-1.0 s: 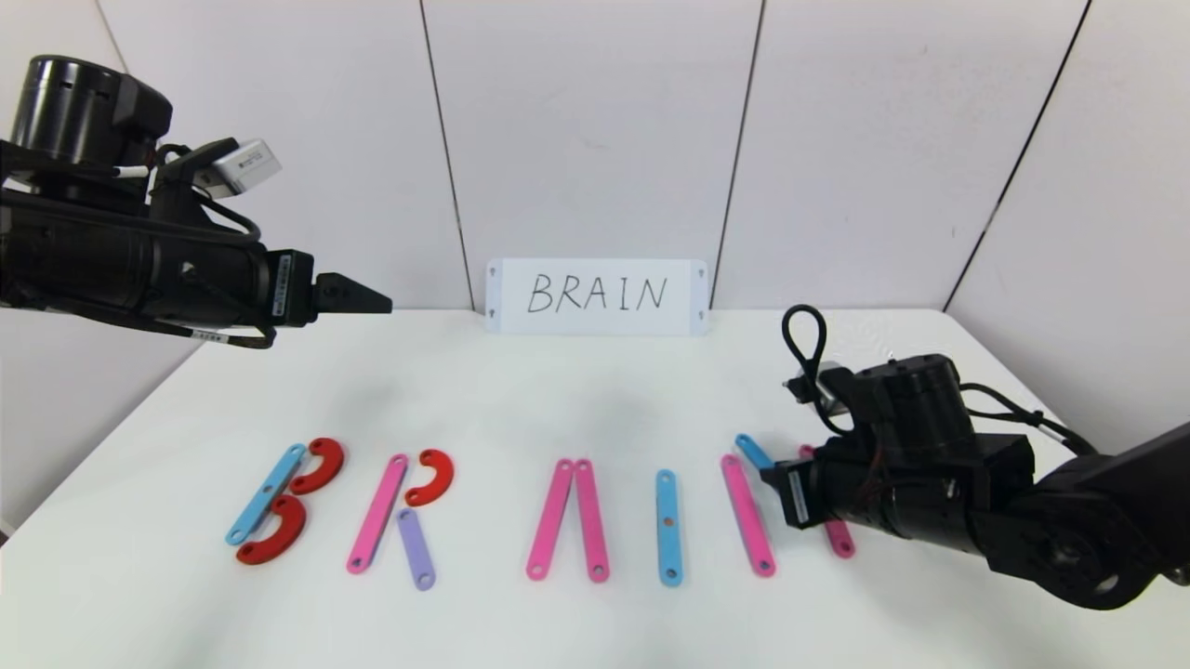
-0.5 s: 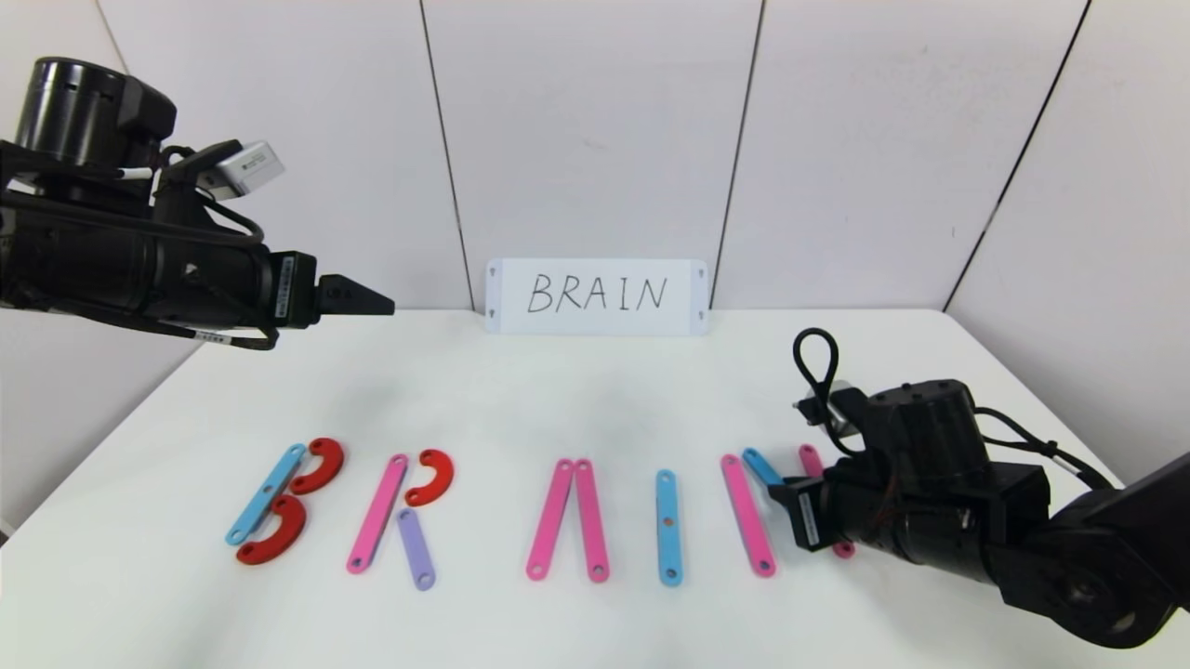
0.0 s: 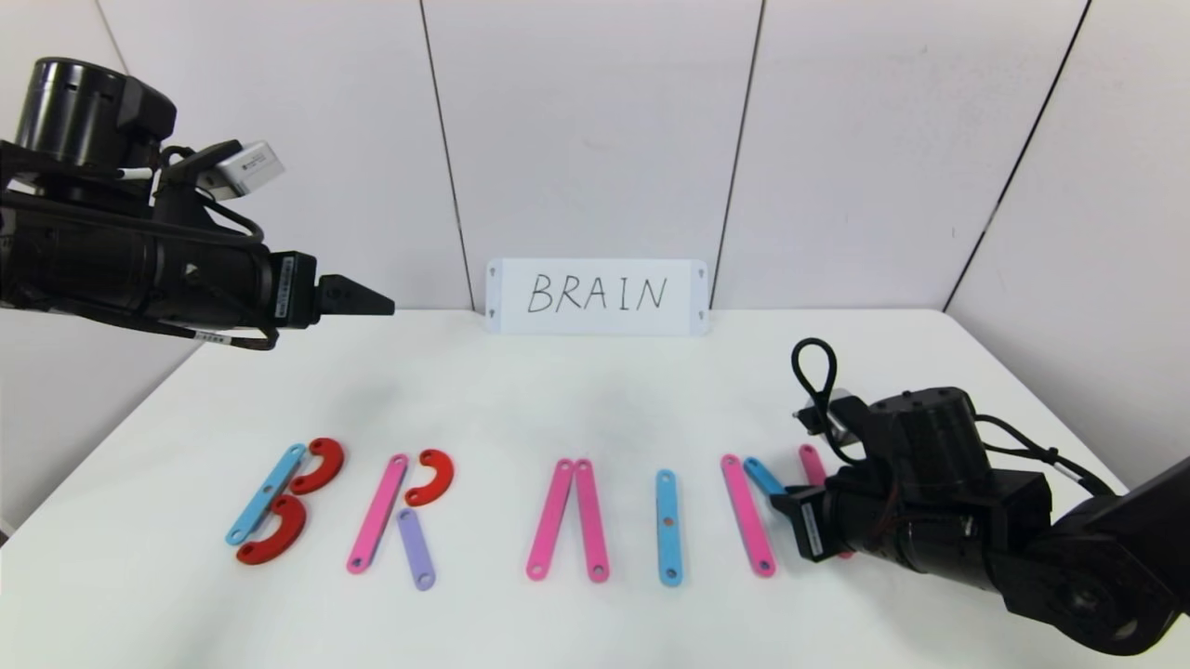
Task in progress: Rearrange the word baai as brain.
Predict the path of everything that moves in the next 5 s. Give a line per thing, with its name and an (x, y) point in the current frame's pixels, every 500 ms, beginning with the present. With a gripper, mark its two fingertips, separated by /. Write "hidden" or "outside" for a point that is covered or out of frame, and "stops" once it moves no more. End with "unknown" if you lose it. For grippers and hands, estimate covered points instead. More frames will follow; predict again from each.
robot's left gripper: (303, 311)/(383, 307) (304, 311)/(383, 308) (305, 312)/(384, 308) (308, 314)/(387, 311) (309, 313)/(388, 310) (311, 314)/(389, 311) (287, 313)/(369, 311) (203, 344)/(294, 349) (56, 425)/(158, 461) outside outside
robot's right gripper: (784, 497)/(794, 493) (785, 497)/(795, 493) (775, 497)/(812, 484) (757, 488)/(829, 465) (757, 475)/(829, 454) (770, 449)/(848, 432) (814, 416)/(901, 399) (964, 449)/(1069, 425) (1184, 530)/outside outside outside

